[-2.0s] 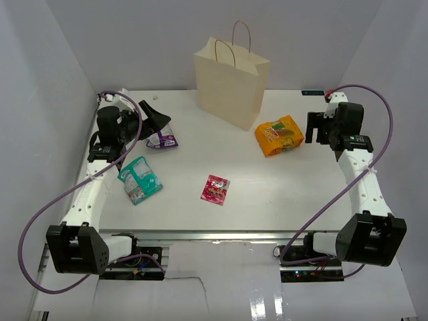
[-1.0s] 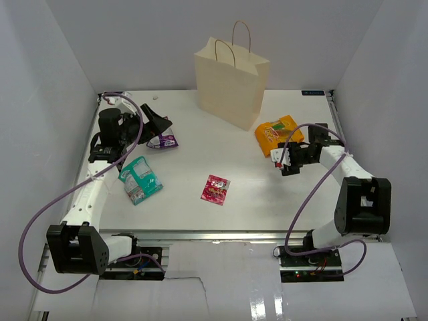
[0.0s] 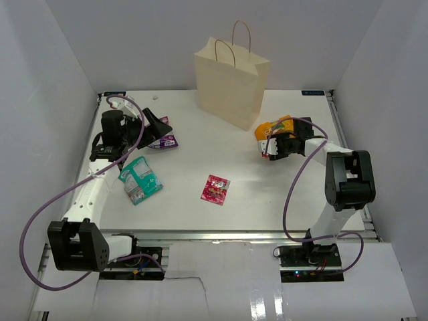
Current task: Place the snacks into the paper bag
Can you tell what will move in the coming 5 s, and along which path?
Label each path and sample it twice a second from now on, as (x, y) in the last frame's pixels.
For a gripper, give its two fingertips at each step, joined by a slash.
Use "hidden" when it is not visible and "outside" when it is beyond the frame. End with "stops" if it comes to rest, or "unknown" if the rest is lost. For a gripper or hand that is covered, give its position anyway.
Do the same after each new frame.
orange snack bag: (279, 135) (280, 134) (287, 136) (287, 104) (256, 55) (245, 48) (248, 45) (249, 41) (244, 49) (239, 56) hidden
robot's right gripper: (272, 151)/(270, 141) (271, 143)/(271, 143) (283, 126)/(283, 126) (289, 88)/(289, 88) (272, 14)/(272, 14) (252, 26)/(252, 26) (253, 22)/(253, 21) (254, 15)/(255, 14) (243, 29)/(243, 29) (240, 31)/(244, 26) (237, 38)/(245, 28)

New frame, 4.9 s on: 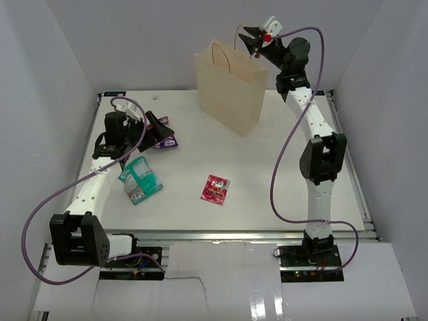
purple snack bag: (160, 134) (160, 134) (160, 134) (160, 134) (160, 134) (165, 97) (208, 32) (222, 30) (226, 38) (229, 46) (229, 49)
robot's left gripper: (158, 140)/(173, 132) (151, 152)/(164, 140) (143, 151)/(153, 138) (152, 141)/(157, 135) (155, 138)/(156, 137) (156, 99)/(157, 98) (205, 25)/(205, 25) (218, 33)/(219, 33) (222, 39)/(222, 39) (221, 41)/(223, 38) (221, 43)/(224, 36)
robot's right gripper: (239, 33)/(244, 27) (251, 72)/(264, 49) (260, 171)/(265, 155) (256, 169)/(261, 153) (253, 170)/(257, 154) (251, 169)/(255, 153) (252, 169)/(255, 154) (251, 169)/(255, 153) (251, 172)/(254, 156) stops

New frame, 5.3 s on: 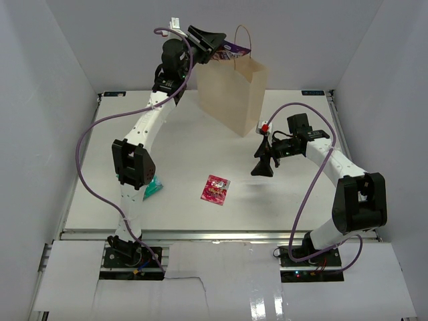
red snack packet: (215, 190) (215, 190) (215, 190) (215, 190) (215, 190) (215, 190) (215, 190) (214, 190) (214, 190) (215, 186) (216, 179)
robot's left gripper: (220, 43)/(225, 34) (220, 41)/(226, 32) (191, 32)/(205, 26) (136, 115)/(156, 106) (134, 153)/(151, 142) (135, 154)/(152, 142) (137, 156)/(153, 144) stops
robot's right gripper: (251, 173)/(254, 157) (250, 173)/(254, 157) (245, 194)/(237, 175) (217, 199)/(207, 179) (215, 198)/(222, 181) (213, 190)/(223, 173) (212, 193)/(222, 176) (213, 191)/(219, 180) (213, 190)/(217, 183) (217, 182)/(219, 180) (218, 175)/(218, 174)

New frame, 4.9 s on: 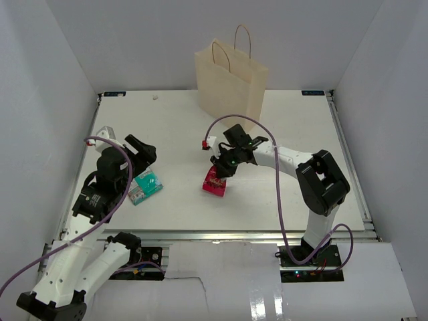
red snack packet: (216, 181) (218, 148) (230, 75) (249, 45) hidden hidden hidden hidden hidden hidden hidden
teal snack bag: (140, 181) (140, 181) (140, 181) (140, 181) (140, 181) (140, 181) (140, 181) (140, 181) (140, 180) (142, 175) (148, 169)
robot's left gripper: (138, 158)/(153, 147) (140, 162)/(155, 151) (142, 165)/(158, 153) (144, 164)/(159, 153) (144, 164)/(160, 153) (143, 173)/(158, 161) (125, 184)/(138, 169) (129, 196)/(141, 181) (129, 198)/(139, 186) (134, 190)/(136, 188) (139, 179)/(140, 178)
robot's right gripper: (217, 176)/(218, 175) (217, 155)/(217, 154) (239, 64)/(240, 63) (257, 43)/(258, 42) (240, 67)/(255, 56) (246, 77)/(262, 55) (243, 190)/(244, 174) (235, 188)/(235, 173) stops

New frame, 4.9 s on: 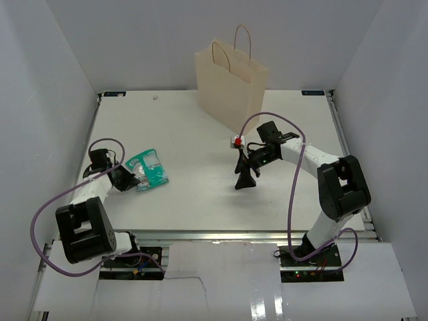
teal snack bag: (146, 170) (154, 162) (156, 161) (156, 162) (156, 162) (156, 162) (157, 161) (164, 160) (172, 127) (215, 28) (236, 21)
robot's left gripper: (138, 182)/(139, 181) (148, 169)/(149, 169) (154, 165)/(155, 164) (157, 167)/(157, 166) (158, 167)/(158, 166) (158, 166)/(158, 165) (158, 166)/(159, 165) (151, 155)/(155, 146) (131, 142)/(139, 133) (139, 160)/(146, 150) (139, 157)/(146, 147)
robot's right gripper: (235, 188)/(235, 173) (228, 182)/(229, 170) (218, 175)/(220, 164) (192, 192)/(192, 171) (167, 183)/(170, 161) (159, 180)/(162, 163) (161, 170)/(162, 168) (167, 163)/(168, 162) (180, 131)/(180, 130) (231, 23)/(232, 21) (253, 13)/(255, 12)

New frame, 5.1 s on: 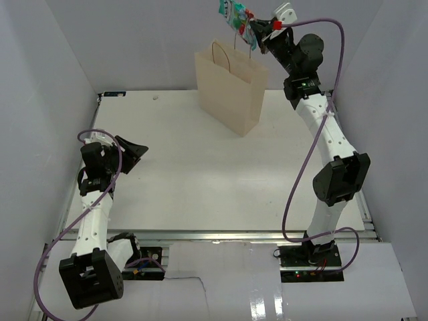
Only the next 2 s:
teal snack bag: (238, 21) (232, 60) hidden hidden hidden
robot's left gripper: (139, 157)/(146, 147) (140, 156)/(147, 146) (140, 147)/(148, 136) (158, 145)/(168, 136) (156, 144)/(167, 136)
robot's right gripper: (251, 21)/(253, 20) (242, 52)/(250, 45) (251, 52)/(271, 37) (280, 133)/(298, 127) (290, 144)/(310, 139)

